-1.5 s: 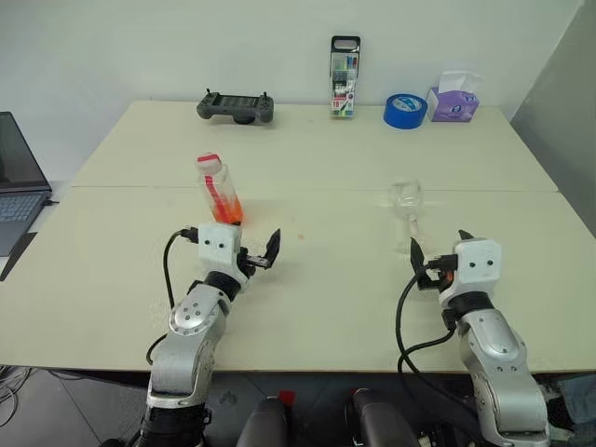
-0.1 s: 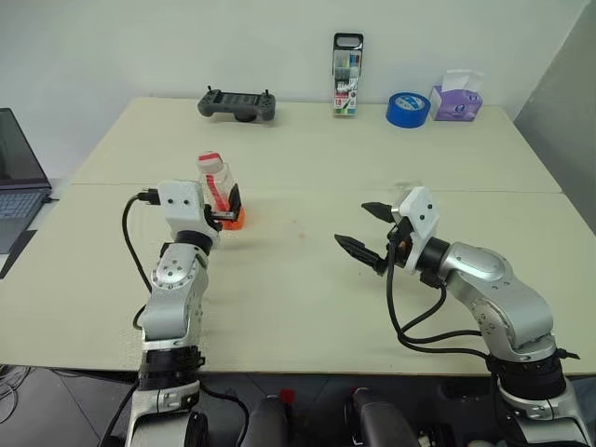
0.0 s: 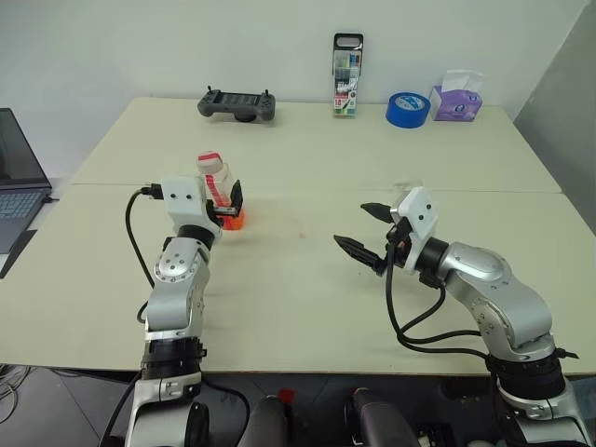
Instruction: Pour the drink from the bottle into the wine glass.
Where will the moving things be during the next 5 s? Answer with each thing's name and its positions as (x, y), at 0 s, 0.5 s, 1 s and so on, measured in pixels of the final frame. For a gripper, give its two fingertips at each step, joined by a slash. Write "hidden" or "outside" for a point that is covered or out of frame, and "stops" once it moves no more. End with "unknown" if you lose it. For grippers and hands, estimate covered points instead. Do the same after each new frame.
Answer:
clear plastic bottle with red stripe: (220, 194) (249, 198) (278, 203) (310, 210) (325, 225) (340, 241) (366, 260) (357, 256) (359, 252) (364, 256) (369, 258)
bottle cap with red stripe: (210, 162) (242, 166) (275, 169) (309, 176) (328, 192) (347, 208) (377, 226) (365, 221) (371, 220) (376, 222) (381, 224)
left gripper: (196, 181)/(238, 180) (229, 182)/(268, 183) (263, 183)/(297, 186) (298, 186)/(329, 193) (315, 202)/(344, 213) (332, 217)/(360, 233) (366, 232)/(393, 253) (357, 228)/(383, 246) (358, 227)/(384, 246) (363, 230)/(391, 249) (369, 232)/(396, 251)
right gripper: (333, 236)/(360, 205) (328, 218)/(360, 190) (323, 200)/(360, 174) (324, 187)/(364, 166) (328, 199)/(359, 180) (332, 210)/(355, 194) (361, 231)/(372, 205) (358, 213)/(380, 180) (345, 206)/(386, 183) (346, 211)/(383, 197) (351, 225)/(367, 207)

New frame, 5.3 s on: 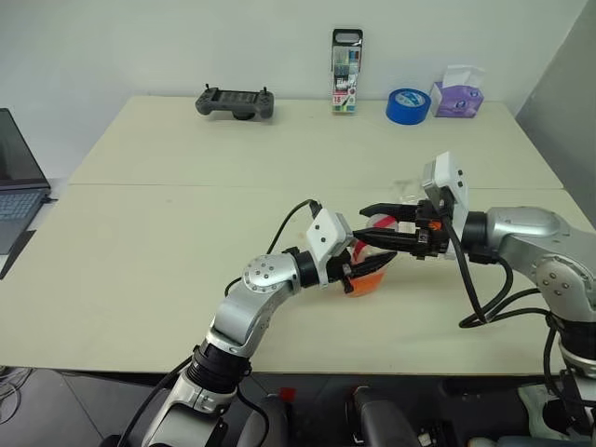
clear plastic bottle with red stripe: (372, 259) (368, 252) (370, 248) (378, 243) (376, 239) (369, 237) (366, 234) (366, 230) (368, 229) (365, 230) (359, 230)
bottle cap with red stripe: (383, 226) (379, 218) (380, 213) (389, 209) (388, 203) (382, 200) (376, 198) (375, 192) (377, 194) (375, 196) (370, 197)
left gripper: (372, 233)/(398, 251) (369, 226)/(395, 243) (370, 222)/(396, 238) (375, 219)/(402, 236) (374, 214)/(401, 230) (369, 210)/(395, 227) (364, 209)/(391, 225) (362, 205)/(390, 221) (364, 205)/(392, 221) (361, 205)/(389, 222) (355, 205)/(382, 222)
right gripper: (352, 233)/(359, 211) (347, 230)/(377, 207) (348, 224)/(386, 201) (359, 217)/(391, 196) (366, 212)/(384, 188) (366, 205)/(382, 176) (357, 191)/(393, 165) (348, 175)/(394, 161) (353, 182)/(395, 172) (354, 194)/(396, 185) (344, 195)/(390, 184)

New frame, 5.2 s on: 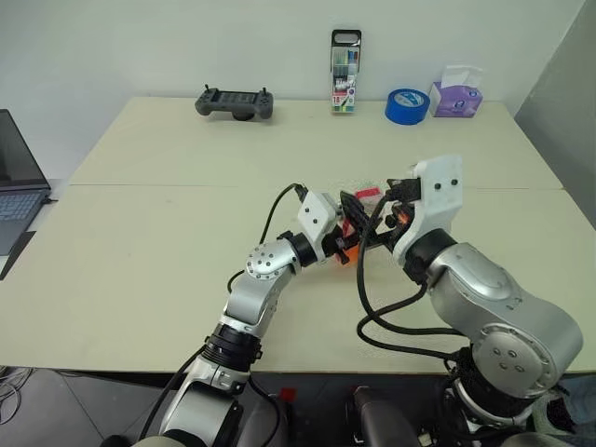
clear plastic bottle with red stripe: (358, 229) (355, 228) (354, 224) (353, 222) (322, 197) (232, 182) (214, 183) (214, 186) stops
bottle cap with red stripe: (369, 197) (366, 197) (385, 153) (484, 272) (471, 274) hidden (471, 274) hidden hidden (471, 274) (471, 274)
left gripper: (354, 205)/(381, 222) (351, 205)/(379, 220) (350, 201)/(377, 214) (347, 197)/(375, 210) (312, 177)/(342, 183) (212, 160)/(243, 159) (194, 162)/(224, 161) (191, 183)/(226, 185) (188, 204)/(227, 208) (200, 217)/(242, 227) (299, 224)/(335, 250)
right gripper: (340, 191)/(386, 180) (349, 188)/(375, 183) (362, 144)/(387, 136) (473, 260)/(498, 255) (462, 244)/(510, 240) (277, 226)/(307, 197) (268, 206)/(300, 180) (293, 205)/(324, 181) (318, 205)/(349, 182) (350, 207)/(383, 187) (398, 198)/(418, 184)

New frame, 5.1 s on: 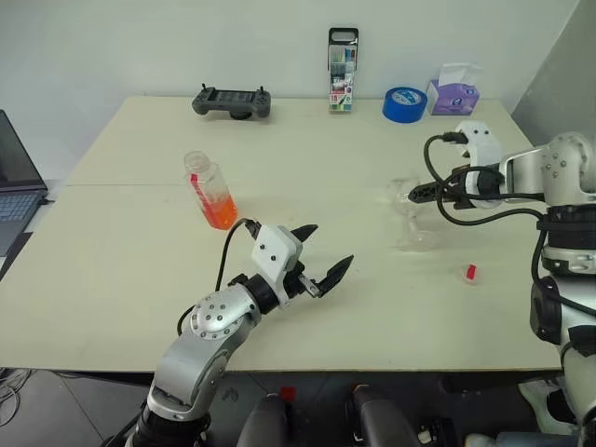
clear wine glass: (410, 217) (410, 217) (405, 197) (362, 128) (309, 158) (299, 173) (297, 182) (305, 200) (312, 208) stops
left gripper: (319, 225)/(354, 255) (310, 235)/(343, 262) (305, 237)/(339, 262) (287, 230)/(322, 251) (264, 232)/(301, 249) (254, 233)/(292, 250) (244, 243)/(282, 256) (248, 241)/(284, 255) (249, 242)/(286, 257) (251, 241)/(287, 256) (237, 242)/(275, 253)
right gripper: (408, 197)/(425, 183) (398, 222)/(415, 202) (399, 206)/(407, 196) (356, 158)/(366, 151) (303, 185)/(313, 179) (295, 193)/(304, 187) (292, 197)/(304, 194) (298, 214)/(312, 211) (300, 232)/(317, 223) (298, 244)/(319, 228) (323, 244)/(347, 216)

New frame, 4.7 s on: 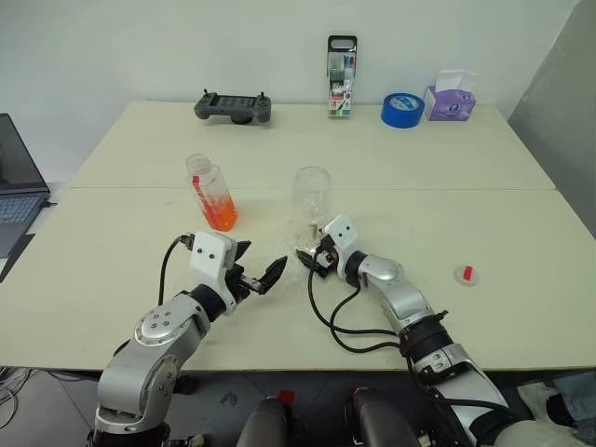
clear plastic bottle with red stripe: (214, 190) (214, 190) (214, 190) (214, 190) (214, 190) (214, 186) (212, 167) (210, 147) (236, 136) (265, 136) (278, 139)
left gripper: (251, 241)/(288, 256) (227, 242)/(266, 251) (207, 230)/(249, 236) (190, 196)/(234, 203) (182, 177)/(225, 184) (187, 166)/(226, 172) (191, 147)/(227, 151) (195, 127)/(228, 130) (231, 111)/(258, 126) (273, 110)/(284, 144) (298, 119)/(292, 158)
right gripper: (295, 249)/(321, 228) (341, 241)/(364, 208) (359, 216)/(380, 173) (347, 188)/(365, 139) (349, 191)/(366, 142) (351, 195)/(369, 147) (359, 212)/(382, 167) (367, 228)/(396, 188) (361, 233)/(392, 194) (354, 222)/(387, 183) (354, 213)/(387, 175)

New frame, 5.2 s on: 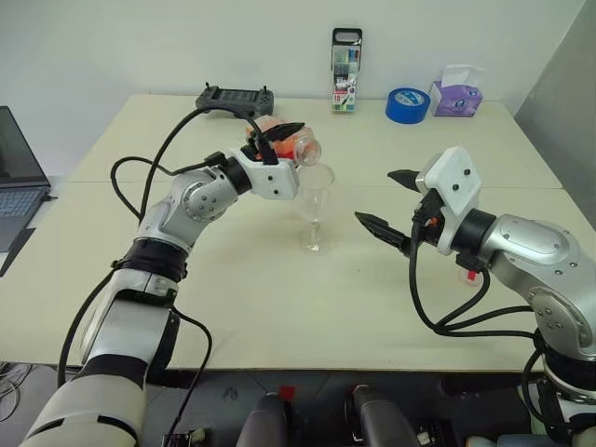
clear plastic bottle with red stripe: (282, 141) (279, 137) (277, 136) (275, 135) (275, 133) (274, 129) (271, 127) (273, 122) (273, 120) (275, 104) (255, 109)
left gripper: (305, 123)/(295, 160) (304, 122)/(294, 159) (303, 123)/(291, 159) (302, 124)/(290, 161) (303, 123)/(290, 159) (304, 119)/(290, 156) (301, 117)/(287, 154) (304, 113)/(289, 149) (305, 111)/(290, 147) (297, 83)/(291, 123) (255, 83)/(278, 109)
right gripper: (354, 212)/(386, 174) (354, 212)/(386, 174) (354, 213)/(386, 175) (353, 213)/(385, 175) (352, 213)/(384, 175) (349, 216)/(380, 177) (346, 217)/(376, 178) (345, 219)/(374, 180) (346, 221)/(374, 181) (343, 220)/(372, 180) (336, 205)/(365, 159)

